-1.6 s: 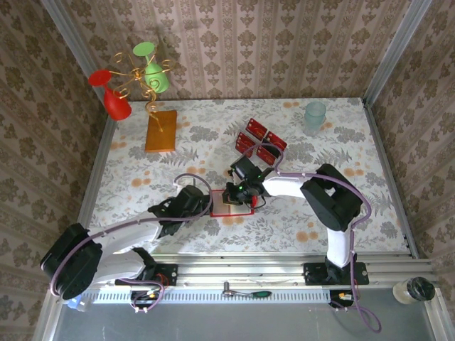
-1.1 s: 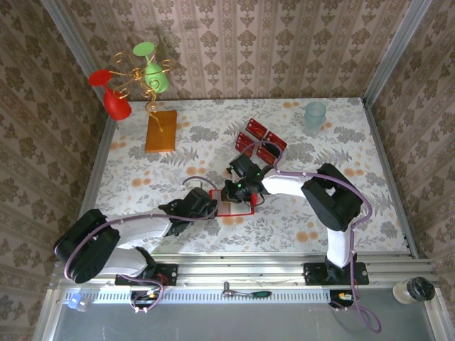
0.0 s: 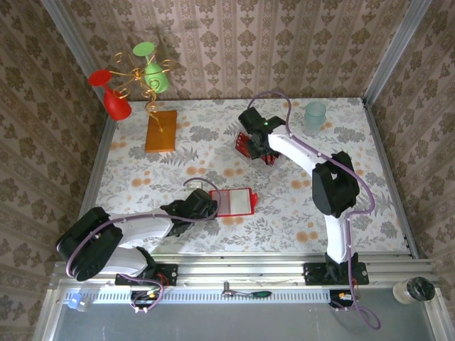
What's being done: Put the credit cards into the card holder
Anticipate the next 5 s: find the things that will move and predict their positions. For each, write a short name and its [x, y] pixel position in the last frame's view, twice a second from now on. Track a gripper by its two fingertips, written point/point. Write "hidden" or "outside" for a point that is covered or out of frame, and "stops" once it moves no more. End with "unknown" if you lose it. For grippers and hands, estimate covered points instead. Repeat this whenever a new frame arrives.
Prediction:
red credit card: [267, 156] [266, 156] [262, 161] [251, 169] [241, 178] [230, 189] [226, 197] [226, 198] [225, 198] [235, 186] [235, 191]
robot's right gripper: [257, 152]/[267, 149] [261, 155]/[269, 151] [264, 152]/[264, 152] [260, 148]/[260, 148] [242, 174]/[243, 173] [229, 188]/[230, 188] [230, 193]/[230, 193] [229, 195]/[229, 195] [228, 195]/[229, 195] [237, 184]/[238, 184] [239, 189]/[240, 189]

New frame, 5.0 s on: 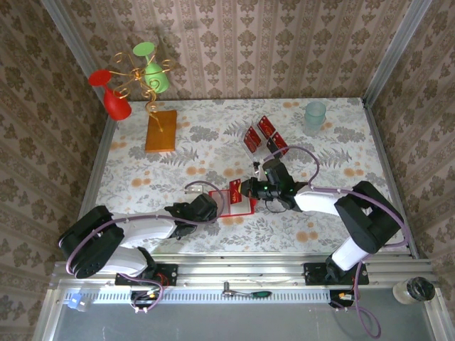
red credit card: [235, 191] [235, 191] [234, 191] [234, 191] [234, 192] [234, 192] [234, 195] [233, 198] stops
robot's right gripper: [239, 189]/[240, 189] [237, 189]/[238, 189] [238, 189]/[238, 189] [239, 190]/[239, 190] [238, 190]/[238, 190] [238, 190]/[239, 190] [238, 192]/[239, 193] [238, 196]/[238, 196] [238, 198]/[238, 198] stops

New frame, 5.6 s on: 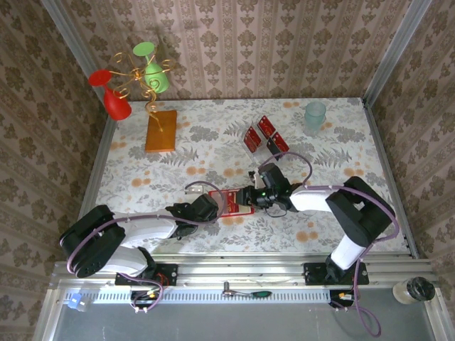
red credit card: [232, 202] [232, 202] [225, 202] stops
robot's left gripper: [185, 206]/[210, 207] [185, 206]/[210, 207] [185, 206]/[210, 207] [180, 204]/[205, 203] [180, 206]/[205, 205] [180, 206]/[205, 205] [180, 206]/[205, 205] [178, 207]/[203, 205] [177, 207]/[201, 205] [177, 201]/[202, 199] [196, 194]/[222, 194]
robot's right gripper: [235, 200]/[242, 201] [237, 198]/[238, 198] [230, 203]/[230, 203] [227, 203]/[227, 203] [229, 198]/[230, 198] [226, 198]/[227, 198] [224, 198]/[224, 198] [227, 201]/[228, 201] [226, 206]/[226, 206] [226, 195]/[229, 195] [240, 189]/[242, 189]

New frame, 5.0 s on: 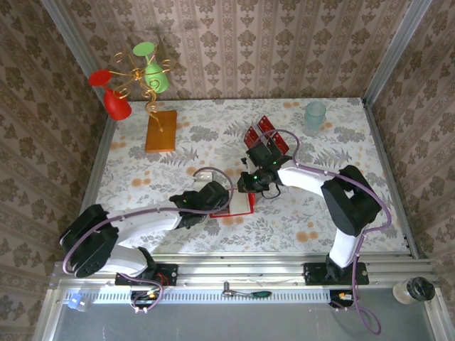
robot's left gripper: [197, 194]/[222, 194] [203, 196]/[228, 197] [205, 199]/[229, 200] [204, 201]/[228, 203] [207, 200]/[231, 202] [205, 203]/[227, 205] [204, 204]/[226, 205] [203, 203]/[227, 204] [184, 199]/[209, 198] [174, 202]/[199, 199] [174, 204]/[199, 201]
robot's right gripper: [240, 189]/[242, 189] [241, 192]/[243, 192] [237, 193]/[238, 193] [236, 193]/[237, 193] [236, 194]/[237, 194] [234, 192]/[239, 193] [235, 191]/[242, 192] [230, 192]/[236, 193] [216, 194]/[225, 194] [208, 202]/[217, 202] [210, 197]/[217, 198]

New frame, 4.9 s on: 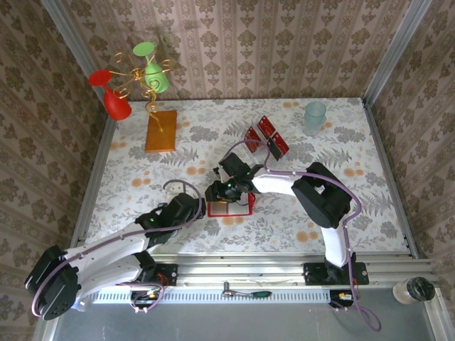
robot's left gripper: [174, 203]/[198, 201] [176, 204]/[201, 202] [181, 205]/[205, 203] [186, 206]/[210, 205] stops
robot's right gripper: [208, 199]/[216, 200] [217, 197]/[220, 197] [217, 199]/[220, 200] [217, 199]/[220, 200] [220, 184]/[224, 185] [256, 142]/[265, 142] [270, 147]/[278, 145] [273, 147]/[275, 147] [269, 144]/[276, 142] [272, 146]/[279, 143] [274, 146]/[275, 146]

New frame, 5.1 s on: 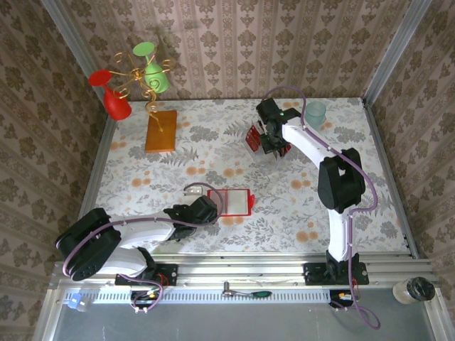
black credit card: [273, 148] [262, 143] [230, 187] [226, 196] [225, 196] [225, 196] [224, 197] [232, 197] [232, 196] [231, 197] [232, 199]
robot's right gripper: [274, 146]/[274, 146] [265, 138]/[265, 138] [233, 186]/[233, 186] [230, 194]/[230, 194] [230, 194]/[230, 194] [229, 194]/[230, 194] [228, 194]/[229, 194] [236, 193]/[236, 193] [236, 192]/[236, 192] [236, 196]/[237, 196] [238, 200]/[239, 201]

